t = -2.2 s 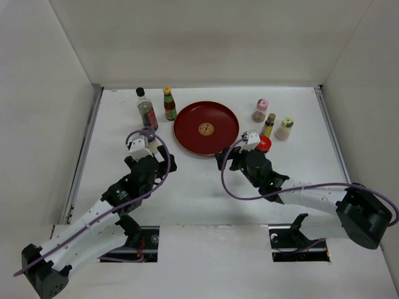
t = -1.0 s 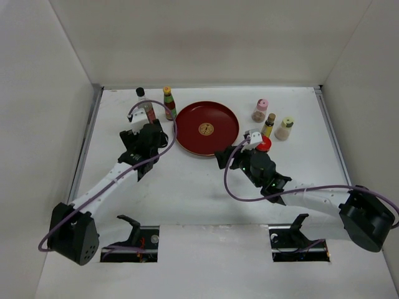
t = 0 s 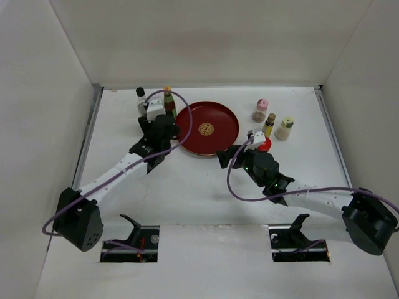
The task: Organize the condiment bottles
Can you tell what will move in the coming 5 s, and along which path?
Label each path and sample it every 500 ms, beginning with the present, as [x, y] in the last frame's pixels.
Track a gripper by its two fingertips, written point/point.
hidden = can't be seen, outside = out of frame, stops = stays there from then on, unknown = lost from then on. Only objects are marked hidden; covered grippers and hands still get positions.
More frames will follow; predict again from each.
green-label sauce bottle with yellow cap: [170, 105] [170, 105] [170, 105] [170, 105] [170, 105] hidden [175, 103] [183, 102] hidden [186, 113] [186, 113]
robot's left gripper: [153, 126]/[168, 123] [192, 99]/[206, 98] [195, 101]/[208, 101] [187, 92]/[204, 91] [160, 84]/[175, 80] [162, 91]/[171, 89] [165, 91]/[172, 90] [178, 88]/[185, 87] [183, 99]/[190, 99] [174, 96]/[195, 94] [142, 88]/[162, 81]
robot's right gripper: [217, 150]/[234, 145] [229, 144]/[246, 142] [231, 143]/[247, 142] [231, 143]/[248, 142] [230, 145]/[247, 144] stops

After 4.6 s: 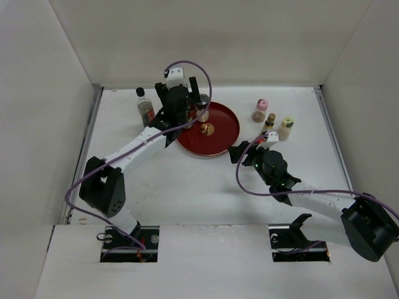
tall clear bottle with black cap: [147, 111] [147, 111] [147, 111] [148, 112] [167, 124] hidden [193, 126] stops
robot's left gripper: [171, 91]/[192, 87] [134, 91]/[154, 83] [135, 95]/[150, 90] [140, 96]/[146, 94] [153, 94]/[161, 92] [182, 104]/[189, 104] [187, 104]/[194, 104] [185, 107]/[195, 107] [175, 106]/[199, 104] [158, 151]/[179, 146] [163, 159]/[183, 154]
robot's right gripper: [229, 147]/[246, 146] [228, 147]/[245, 146] [228, 148]/[245, 147] [228, 148]/[245, 147] [228, 148]/[245, 147] [228, 146]/[246, 145] [228, 146]/[246, 145] [229, 145]/[246, 144] [233, 144]/[239, 143] [254, 142]/[275, 145] [251, 146]/[272, 148]

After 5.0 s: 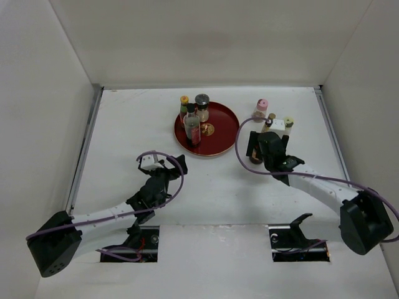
dark jar with red lid: [260, 150] [256, 142] [233, 124] [221, 111] [220, 108] stops
small yellow-label bottle: [267, 126] hidden [267, 126] [267, 126] [267, 126] [267, 126] [262, 124] [253, 120] [229, 119] [209, 121] [209, 121]
robot's right gripper: [251, 146]/[272, 148] [252, 140]/[269, 141] [223, 111]/[238, 111] [216, 105]/[230, 104] [220, 96]/[240, 96] [268, 106]/[288, 110] [265, 115]/[279, 118] [267, 116]/[274, 117] [221, 105]/[229, 104] [206, 113]/[215, 112] [208, 112]/[224, 111]

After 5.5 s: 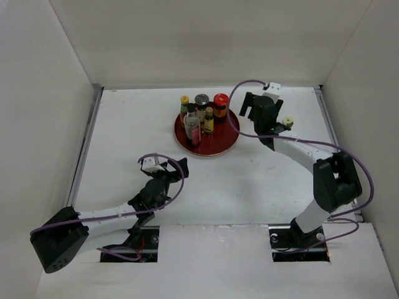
shaker with pink cap: hidden [260, 111] [251, 113] [241, 118] [230, 123] stops
shaker with pale yellow cap: [284, 128] [284, 128] [284, 128] [284, 128] [284, 128] hidden hidden [283, 130] [259, 133] [221, 136] [216, 139]
robot's right gripper: [246, 105]/[267, 110] [253, 102]/[270, 105] [253, 108]/[264, 110] [224, 111]/[235, 111] [222, 119]/[240, 119] [260, 108]/[280, 114] [276, 121]/[295, 129] [284, 119]/[293, 123] [258, 121]/[269, 124] [216, 126]/[227, 126] [204, 132]/[223, 130]

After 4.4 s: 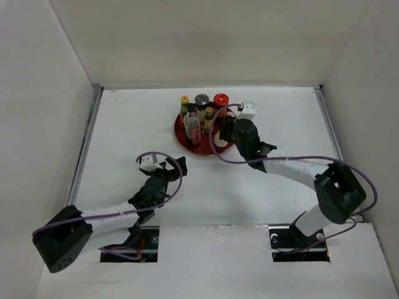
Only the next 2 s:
shaker with pale yellow cap: [223, 135] [217, 138] [213, 140] stops
robot's left gripper: [165, 161]/[184, 156] [166, 162]/[185, 158] [163, 163]/[182, 157] [154, 162]/[174, 155] [143, 169]/[164, 160]
robot's right gripper: [221, 126]/[232, 126] [206, 133]/[221, 132] [228, 125]/[250, 127] [252, 146]/[271, 152] [253, 143]/[271, 151]

